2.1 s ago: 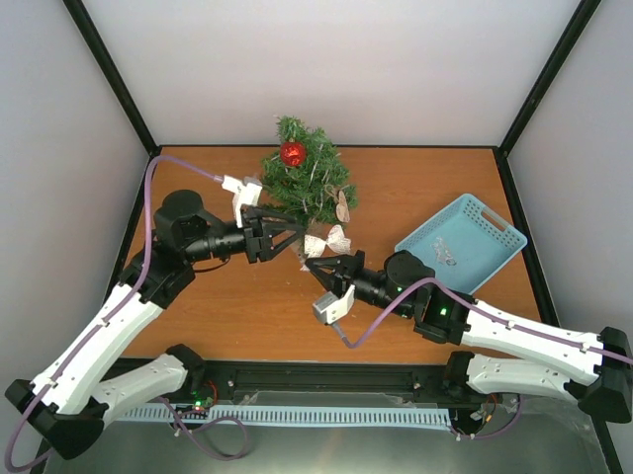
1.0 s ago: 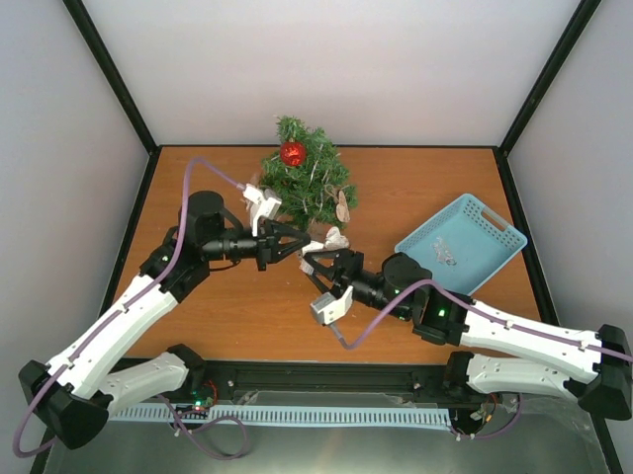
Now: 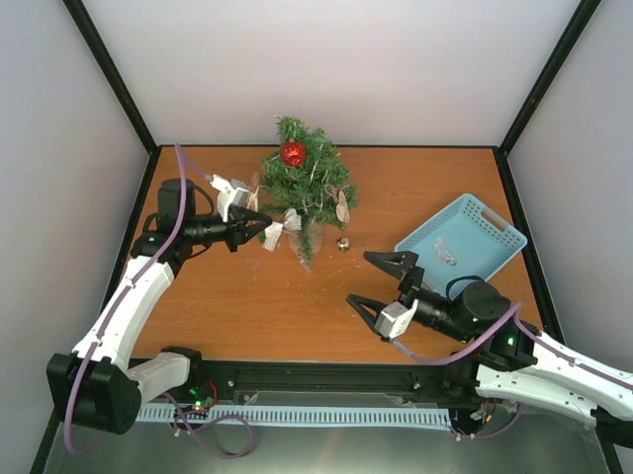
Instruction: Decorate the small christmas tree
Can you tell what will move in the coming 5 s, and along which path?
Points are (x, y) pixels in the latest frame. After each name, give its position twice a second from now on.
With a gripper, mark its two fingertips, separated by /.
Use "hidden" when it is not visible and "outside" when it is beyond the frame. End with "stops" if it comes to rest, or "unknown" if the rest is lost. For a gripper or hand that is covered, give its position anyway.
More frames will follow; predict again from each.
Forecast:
robot's left gripper: (270, 220)/(270, 220) (273, 216)/(273, 216) (277, 215)/(277, 215) (276, 212)/(276, 212) (276, 213)/(276, 213) (275, 212)/(277, 214) (271, 208)/(278, 214) (266, 204)/(276, 212) (261, 225)/(270, 231) (264, 234)/(274, 237) (262, 232)/(274, 236)

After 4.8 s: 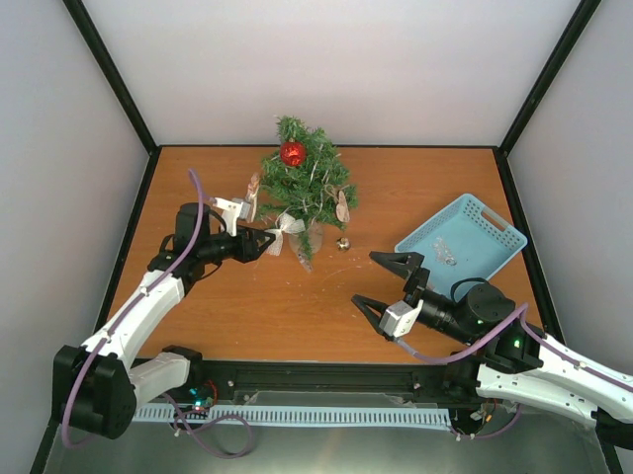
white ribbon bow: (284, 232) (283, 232) (285, 231) (290, 229) (291, 228) (292, 228) (293, 228) (293, 228) (294, 230) (291, 222) (291, 219)
robot's left gripper: (263, 234)/(275, 237) (261, 236)/(272, 239) (266, 237)/(274, 239) (272, 234)/(272, 234) (272, 227)/(272, 227) (272, 224)/(272, 224) (265, 217)/(278, 224) (269, 224)/(281, 228) (274, 223)/(280, 225) (277, 216)/(277, 216) (278, 214)/(278, 214)

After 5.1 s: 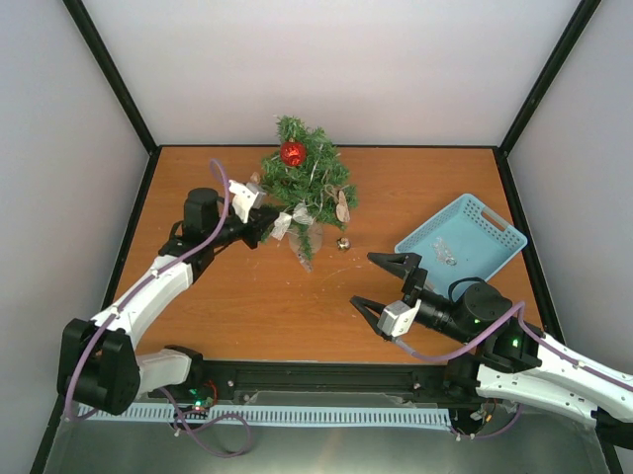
robot's left gripper: (278, 214)/(278, 214) (275, 211)/(279, 215) (265, 201)/(279, 213) (230, 204)/(263, 224) (222, 229)/(255, 243) stops
robot's right gripper: (352, 298)/(369, 255) (352, 298)/(369, 255) (348, 286)/(369, 242) (403, 192)/(450, 174) (451, 217)/(466, 216) (429, 253)/(454, 250) (427, 256)/(451, 253) (435, 253)/(448, 252) (442, 240)/(456, 239) (430, 253)/(453, 251) (428, 253)/(450, 251)

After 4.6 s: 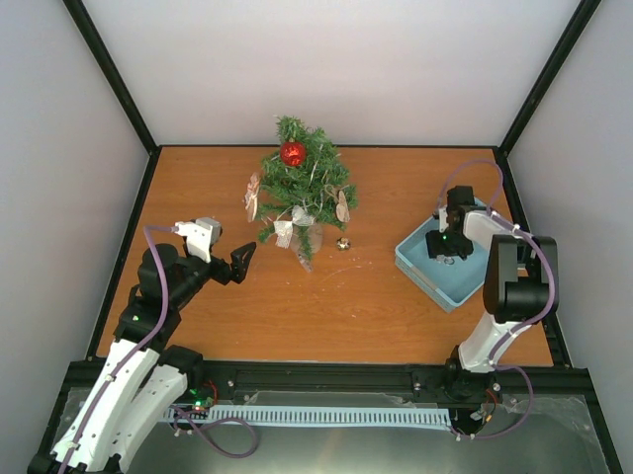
robot's right gripper: (429, 253)/(451, 251) (429, 251)/(447, 250) (439, 249)/(449, 249) (440, 245)/(453, 245) (429, 260)/(459, 259) (433, 260)/(454, 259) (435, 258)/(452, 258) (439, 256)/(454, 256) (441, 266)/(462, 264) (442, 259)/(451, 259) (435, 246)/(445, 247)

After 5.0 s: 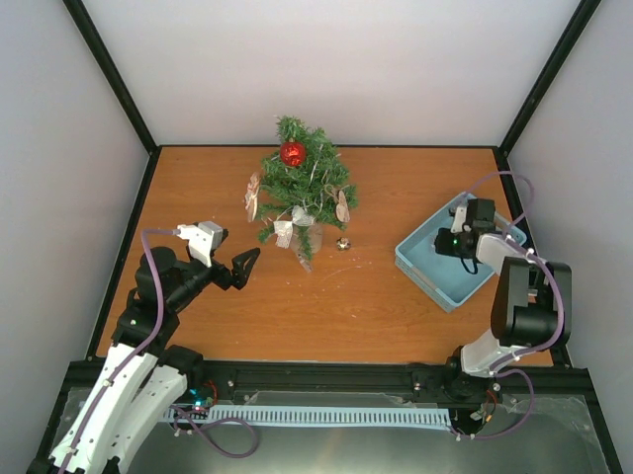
silver glitter ornament: (444, 246) (441, 243) (439, 241) (436, 244) (433, 246) (430, 249) (424, 254) (422, 256) (422, 256) (418, 255) (416, 256)
robot's left gripper: (228, 232)/(259, 250) (228, 232)/(260, 250) (229, 232)/(260, 250) (228, 232)/(260, 250) (228, 232)/(260, 250) (244, 229)/(259, 242) (250, 228)/(263, 242) (253, 234)/(265, 248) (255, 237)/(267, 250) stops
robot's right gripper: (435, 243)/(445, 244) (445, 228)/(461, 242) (439, 225)/(460, 239) (429, 231)/(445, 240) (434, 234)/(454, 245) (433, 235)/(450, 246) (417, 240)/(431, 250) (426, 238)/(445, 254) (418, 235)/(433, 252) (410, 233)/(421, 247) (413, 235)/(429, 244)

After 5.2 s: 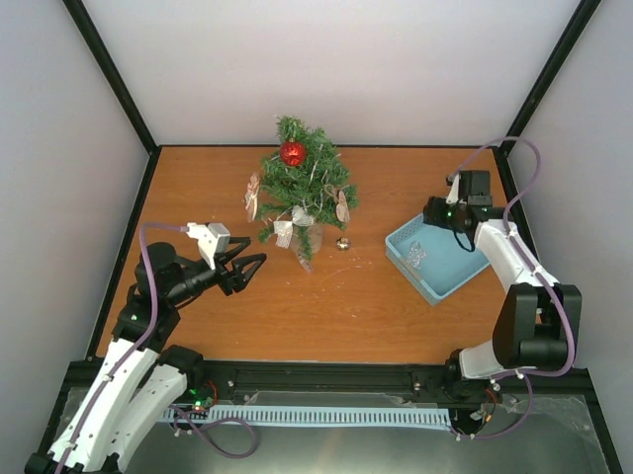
robot's left gripper: (251, 241)/(266, 256) (250, 240)/(266, 257) (249, 239)/(266, 257) (246, 238)/(264, 256) (246, 239)/(264, 257) (246, 239)/(264, 257) (248, 241)/(264, 258) (248, 242)/(265, 259) (256, 244)/(269, 260) (268, 232)/(282, 252) (260, 235)/(278, 258)
robot's right gripper: (423, 211)/(444, 216) (419, 247)/(437, 249) (420, 244)/(432, 246) (419, 242)/(429, 244) (421, 242)/(424, 242) (440, 241)/(440, 241) (449, 235)/(450, 235) (436, 240)/(444, 241) (441, 239)/(442, 239) (433, 238)/(448, 238) (413, 249)/(443, 241)

